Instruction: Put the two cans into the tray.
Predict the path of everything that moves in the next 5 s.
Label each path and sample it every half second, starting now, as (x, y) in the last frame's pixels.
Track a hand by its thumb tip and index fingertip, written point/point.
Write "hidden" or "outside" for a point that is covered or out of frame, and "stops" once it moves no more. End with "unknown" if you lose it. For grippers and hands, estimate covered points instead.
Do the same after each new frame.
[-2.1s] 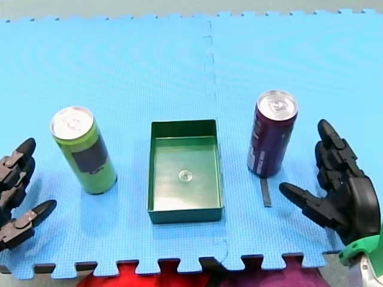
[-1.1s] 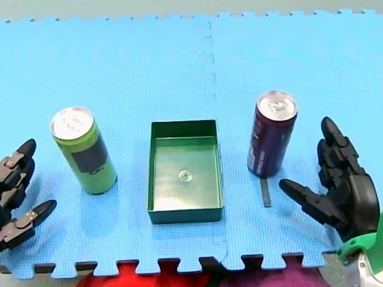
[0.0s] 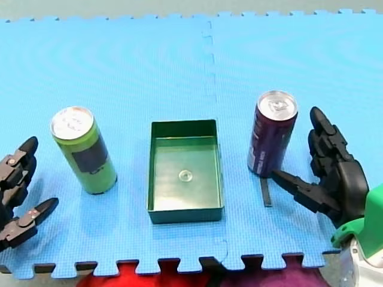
left hand: (57, 200)/(36, 138) (62, 200)/(40, 139) (62, 200)/(41, 139) (63, 201)/(41, 139) stops
right hand: (272, 173)/(314, 108) (272, 172)/(312, 106) (268, 169)/(309, 102) (263, 161)/(302, 96) (261, 160)/(299, 95) (257, 159)/(295, 95) (254, 158)/(293, 94) (253, 156)/(291, 92) (251, 152)/(288, 88) (251, 148)/(289, 84) (252, 148)/(290, 85)

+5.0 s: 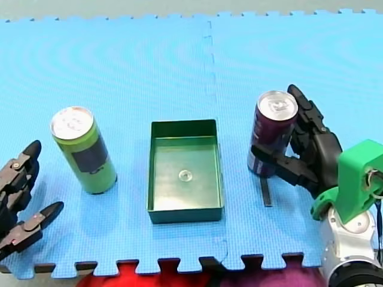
left hand: (62, 203)/(39, 142) (61, 204)/(38, 142) (60, 204)/(37, 143) (59, 204)/(37, 143) (58, 203)/(36, 143) (57, 203)/(36, 143) (57, 202)/(36, 143) (56, 202)/(36, 143) (54, 201)/(33, 142) stops
right hand: (252, 148)/(290, 85) (253, 147)/(291, 86) (252, 146)/(290, 85) (250, 143)/(287, 82) (249, 143)/(285, 82) (248, 143)/(284, 81) (247, 143)/(281, 82) (242, 152)/(263, 98) (242, 154)/(263, 98) (241, 153)/(263, 98) (236, 148)/(260, 94)

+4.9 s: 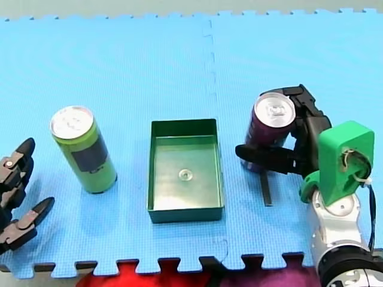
purple can: (267, 132) (267, 117) (265, 111) (254, 93) (244, 81) (231, 79) (213, 82) (205, 86) (197, 94) (196, 101) (196, 111)
left hand: (53, 199)/(33, 139) (54, 199)/(34, 140) (57, 202)/(37, 142) (61, 202)/(42, 143) (62, 200)/(42, 141) (61, 198)/(40, 140) (60, 197)/(39, 140) (61, 196)/(38, 139) (62, 196)/(38, 139) (61, 197)/(37, 140) (58, 199)/(35, 141)
right hand: (236, 149)/(260, 96) (235, 136)/(261, 81) (232, 129)/(259, 74) (222, 112)/(247, 55) (211, 101)/(237, 42) (197, 99)/(220, 39) (178, 102)/(199, 42) (170, 106)/(190, 46) (163, 113)/(183, 54) (162, 119)/(183, 62) (162, 128)/(183, 72)

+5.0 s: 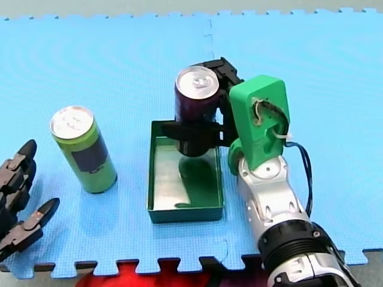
purple can: (196, 111) (197, 115) (201, 121) (203, 124) (203, 126) (203, 129) (203, 129) (203, 129) (202, 126) (196, 123) (196, 123)
left hand: (58, 199)/(35, 141) (56, 202)/(33, 143) (56, 201)/(32, 142) (55, 200)/(32, 141) (55, 200)/(32, 141) (54, 198)/(31, 140) (53, 197)/(30, 137) stops
right hand: (162, 128)/(183, 71) (163, 134)/(184, 77) (167, 139)/(188, 82) (170, 142)/(191, 85) (171, 144)/(191, 88) (171, 146)/(191, 90) (171, 146)/(191, 90) (171, 145)/(190, 90) (171, 140)/(190, 86) (175, 134)/(207, 63) (176, 134)/(207, 63)

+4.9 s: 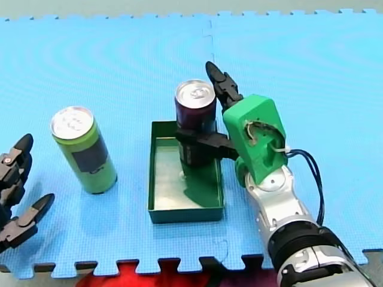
left hand: (53, 195)/(31, 135) (52, 195)/(30, 136) (51, 194)/(29, 136) (48, 192)/(28, 135) (44, 191)/(23, 134) (39, 190)/(19, 133) (37, 189)/(13, 130) (54, 196)/(23, 126) (69, 199)/(34, 121) (81, 193)/(47, 114) (88, 188)/(54, 109)
right hand: (176, 134)/(208, 63) (183, 139)/(209, 67) (198, 146)/(214, 71) (210, 150)/(220, 73) (227, 156)/(241, 80) (246, 164)/(263, 87) (253, 168)/(271, 90) (252, 170)/(273, 91) (251, 170)/(274, 91) (252, 168)/(277, 90) (251, 167)/(278, 88)

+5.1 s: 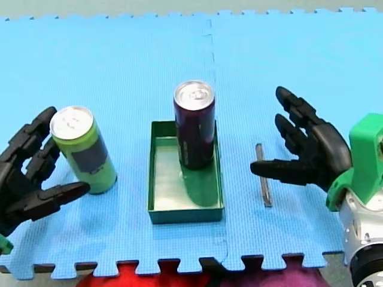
green can: (84, 150) (84, 150) (84, 150) (84, 150) (84, 150) (84, 150) (84, 150) (87, 151) (95, 154) (101, 156) (102, 154)
left hand: (89, 187)/(54, 108) (93, 182)/(59, 103) (95, 178)/(63, 100) (99, 173)/(68, 94) (101, 169)/(69, 91) (101, 162)/(69, 84) (102, 158)/(71, 82) (105, 163)/(82, 86) (107, 171)/(99, 97) (113, 176)/(104, 118) (115, 175)/(102, 118)
right hand: (251, 167)/(278, 88) (251, 166)/(278, 86) (251, 165)/(279, 84) (252, 166)/(281, 84) (253, 166)/(282, 84) (253, 164)/(283, 82) (254, 166)/(285, 83) (256, 163)/(289, 81) (257, 160)/(291, 78) (258, 156)/(293, 74) (259, 155)/(295, 74)

